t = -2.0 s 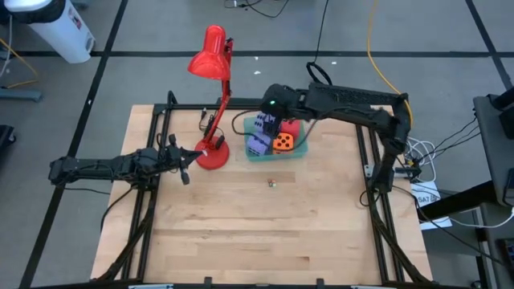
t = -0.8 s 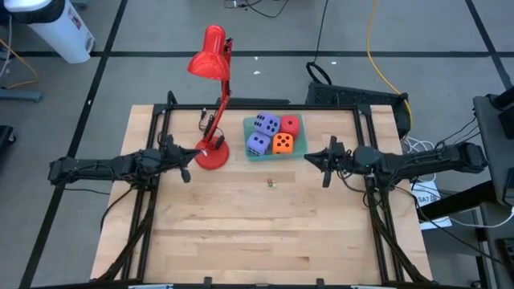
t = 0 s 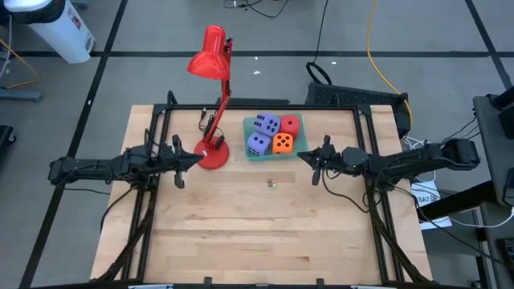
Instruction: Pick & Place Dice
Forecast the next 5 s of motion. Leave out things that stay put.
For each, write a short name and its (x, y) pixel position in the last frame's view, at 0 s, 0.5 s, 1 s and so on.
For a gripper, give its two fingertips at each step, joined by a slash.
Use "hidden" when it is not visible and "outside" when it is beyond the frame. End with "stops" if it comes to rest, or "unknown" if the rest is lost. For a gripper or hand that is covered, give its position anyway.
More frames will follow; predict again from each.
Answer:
robot's right gripper: (297, 153)/(297, 153) (282, 172)/(282, 172) (278, 176)/(278, 176) (276, 182)/(276, 182) (275, 186)/(275, 186) (267, 187)/(267, 187) (272, 182)/(272, 182) (272, 185)/(272, 185) (274, 185)/(274, 185) (277, 185)/(277, 185) (282, 193)/(282, 193)

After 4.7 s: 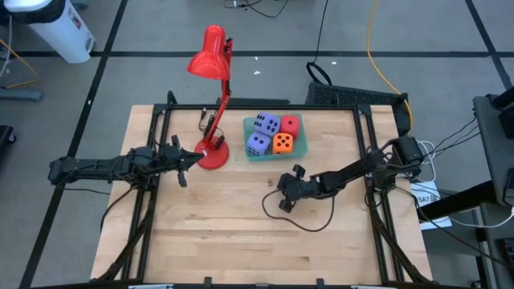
robot's right gripper: (281, 188)/(281, 188) (282, 193)/(282, 193) (280, 195)/(281, 190) (286, 199)/(288, 187) (287, 198)/(288, 187) (284, 199)/(285, 188) (284, 195)/(285, 191) (283, 187)/(283, 183) (300, 143)/(302, 140) (298, 146)/(300, 142) (294, 143)/(300, 133)

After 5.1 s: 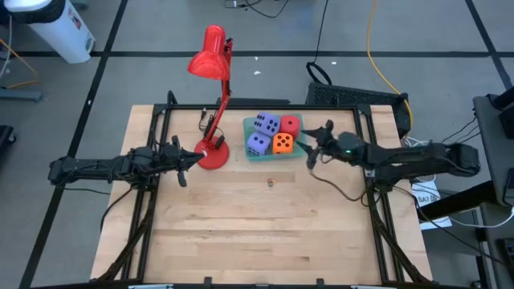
tiny red die: (270, 181) (270, 181) (270, 181) hidden hidden hidden hidden hidden hidden hidden (272, 196)
robot's right gripper: (296, 140)/(301, 131) (303, 151)/(304, 150) (287, 164)/(287, 164) (269, 179)/(269, 179) (261, 179)/(261, 179) (265, 179)/(265, 179) (268, 183)/(268, 183) (269, 195)/(269, 195) (266, 191)/(266, 191) (272, 178)/(275, 170) (279, 183)/(283, 172)

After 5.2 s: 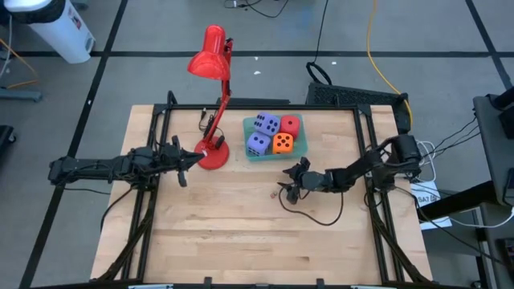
robot's right gripper: (278, 182)/(282, 172) (276, 183)/(280, 173) (277, 183)/(280, 174) (278, 180)/(279, 178) (279, 174)/(280, 172) (293, 161)/(294, 159) (308, 155)/(309, 153) (311, 154)/(312, 152) (301, 149)/(302, 147) (293, 142)/(295, 141) (292, 145)/(297, 139)

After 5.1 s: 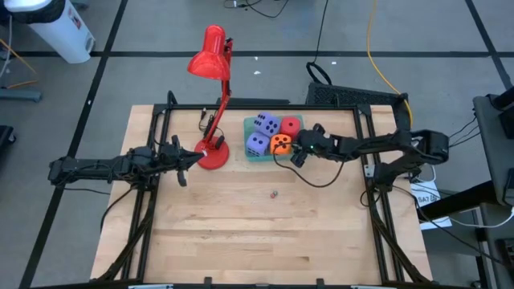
robot's left gripper: (204, 154)/(204, 155) (204, 154)/(204, 155) (204, 154)/(204, 155) (204, 154)/(204, 155) (206, 155)/(206, 156) (219, 156)/(219, 157) (247, 150)/(247, 151) (227, 146)/(227, 146) (217, 157)/(217, 157) (212, 156)/(212, 156) (210, 154)/(210, 154)
robot's right gripper: (291, 145)/(296, 137) (293, 145)/(296, 136) (292, 143)/(294, 140) (291, 145)/(294, 138) (292, 148)/(296, 140) (290, 148)/(296, 135) (286, 147)/(291, 134) (292, 142)/(299, 131) (297, 143)/(299, 139) (301, 145)/(301, 145) (303, 159)/(303, 159)

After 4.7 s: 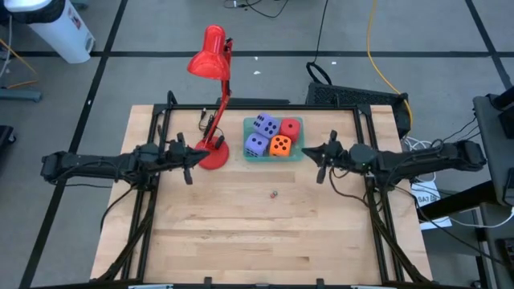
tiny red die: (272, 196) (272, 196) (272, 196) (272, 196) (272, 196) (267, 214) stops
robot's right gripper: (302, 149)/(302, 149) (299, 174)/(299, 174) (286, 190)/(286, 190) (268, 193)/(268, 193) (271, 192)/(271, 192) (279, 193)/(279, 193) (284, 196)/(284, 196) (296, 197)/(300, 186) (300, 197)/(304, 185) (297, 198)/(300, 187) (297, 197)/(299, 188)

